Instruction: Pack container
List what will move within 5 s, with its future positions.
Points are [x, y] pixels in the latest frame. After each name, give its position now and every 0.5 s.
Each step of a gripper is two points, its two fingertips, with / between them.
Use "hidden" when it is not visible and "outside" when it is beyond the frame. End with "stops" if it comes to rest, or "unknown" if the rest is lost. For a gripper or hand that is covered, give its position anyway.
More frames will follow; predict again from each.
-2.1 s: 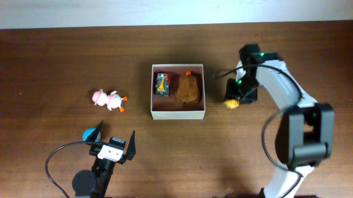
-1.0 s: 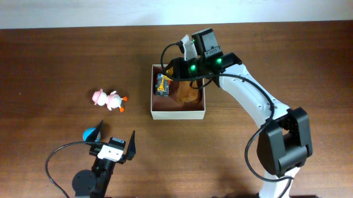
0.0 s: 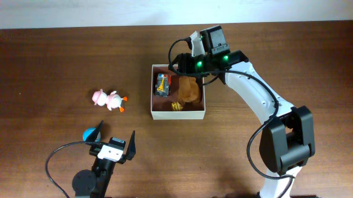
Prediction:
pink and white toy duck: [109, 100] [109, 100] [109, 100] [109, 100] [109, 100] [109, 100] [109, 100] [109, 100] [111, 100] [125, 89] [153, 84]
left gripper: [103, 120]/[134, 131] [103, 120]/[134, 131] [103, 120]/[134, 131] [98, 118]/[131, 127] [95, 99]/[129, 104] [112, 89]/[143, 98] [104, 91]/[133, 95] [101, 99]/[129, 101] [106, 99]/[123, 101] [118, 90]/[132, 93] [142, 86]/[156, 91]
right gripper: [172, 62]/[179, 75] [213, 63]/[236, 76] [273, 70]/[298, 90] stops

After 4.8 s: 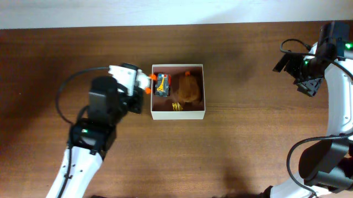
pink and white toy duck: [137, 80] [174, 92] [179, 101] stops
left gripper: [127, 83]/[142, 87] [163, 92]/[177, 98] [163, 99]/[180, 103] [131, 98]/[160, 104] [107, 118]/[134, 130] [96, 127]/[123, 130] [87, 131]/[115, 124] [83, 132]/[111, 122] [83, 133]/[111, 123] [83, 135]/[111, 124] [81, 139]/[109, 125]

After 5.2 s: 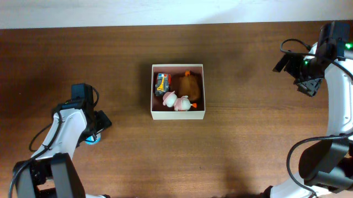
blue ball: [92, 136] [93, 136] [105, 122] [127, 99] [167, 96] [159, 100] [159, 103] [161, 103] [161, 104] stops
left gripper: [81, 140]/[108, 125] [85, 140]/[104, 129] [98, 126]/[111, 117] [124, 105]/[131, 94] [164, 103]/[171, 93] [158, 107]/[164, 95] [161, 111]/[167, 95] [158, 110]/[165, 97] [158, 112]/[165, 97] [158, 109]/[165, 94] [159, 98]/[166, 83]

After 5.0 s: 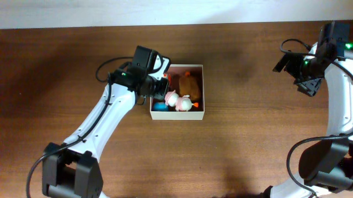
left gripper: [159, 99]/[167, 84] [127, 93]/[141, 82] [67, 90]/[94, 88] [72, 102]/[102, 102] [86, 117]/[118, 118] [88, 122]/[121, 123] [87, 124]/[119, 124] [85, 126]/[118, 125] stops
right gripper: [273, 70]/[298, 90] [273, 70]/[298, 90] [273, 70]/[298, 90] [273, 70]/[298, 90] [273, 70]/[298, 90] [273, 70]/[298, 90] [272, 70]/[298, 89] [271, 70]/[297, 89] [263, 72]/[300, 80] [280, 105]/[316, 116] [267, 111]/[301, 116]

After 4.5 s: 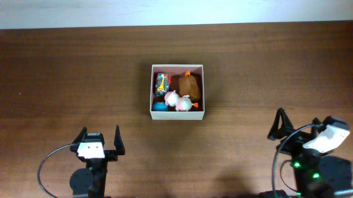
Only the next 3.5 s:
right gripper: [281, 108]/[317, 118] [266, 111]/[300, 115] [253, 116]/[286, 117] [248, 120]/[280, 121] stops

